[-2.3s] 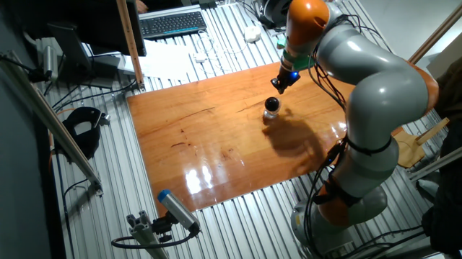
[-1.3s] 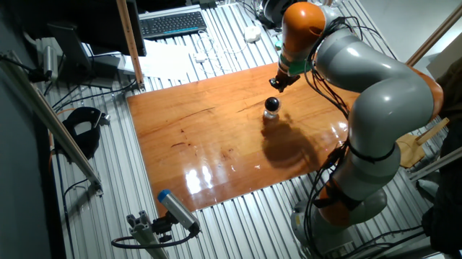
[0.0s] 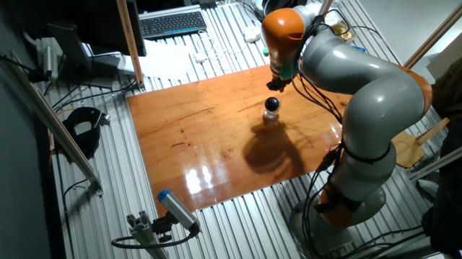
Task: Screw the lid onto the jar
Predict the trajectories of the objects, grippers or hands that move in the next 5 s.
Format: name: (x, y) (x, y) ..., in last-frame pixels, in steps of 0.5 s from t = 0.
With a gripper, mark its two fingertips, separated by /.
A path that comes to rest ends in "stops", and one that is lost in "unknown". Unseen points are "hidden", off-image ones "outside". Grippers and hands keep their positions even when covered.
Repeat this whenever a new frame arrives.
gripper: (280, 90)/(280, 90) (280, 90)/(280, 90) (274, 93)/(276, 92) (264, 97)/(271, 92) (261, 99)/(270, 92) (262, 102)/(271, 96) (263, 103)/(272, 97) (266, 103)/(271, 99) (266, 102)/(271, 98) (267, 101)/(271, 97) (269, 98)/(274, 95)

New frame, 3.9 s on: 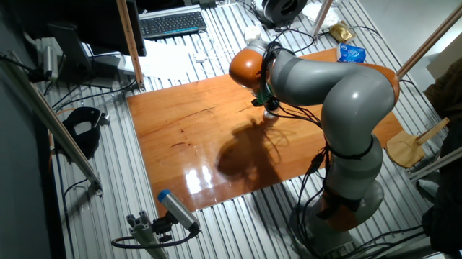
gripper: (266, 102)/(271, 99) (267, 101)/(271, 97) (268, 99)/(273, 95) (270, 98)/(275, 95) (273, 98)/(277, 95) stops

